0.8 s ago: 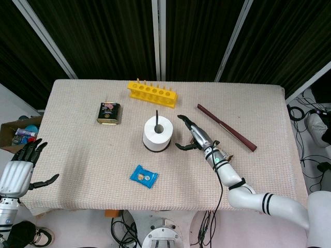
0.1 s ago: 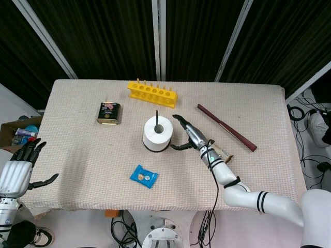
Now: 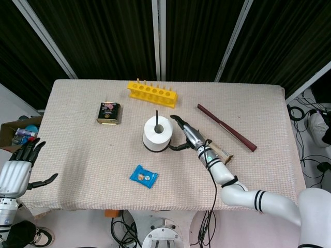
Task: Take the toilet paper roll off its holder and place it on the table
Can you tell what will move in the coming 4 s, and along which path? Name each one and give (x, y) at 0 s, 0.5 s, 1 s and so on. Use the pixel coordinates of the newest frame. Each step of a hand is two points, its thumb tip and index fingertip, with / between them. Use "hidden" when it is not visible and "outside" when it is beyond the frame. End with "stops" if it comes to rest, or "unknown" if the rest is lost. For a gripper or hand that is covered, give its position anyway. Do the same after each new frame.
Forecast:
white toilet paper roll: (158, 133) (157, 133) (156, 133) (156, 125) (157, 112) (164, 122) (177, 154) (184, 158) (187, 156)
right robot hand: (169, 146)/(170, 116) (161, 144)/(165, 116) (159, 142)/(163, 117) (160, 136)/(163, 109) (163, 129)/(168, 94) (174, 141)/(172, 102) (189, 169)/(177, 135) (193, 173)/(184, 142) (221, 169)/(215, 135)

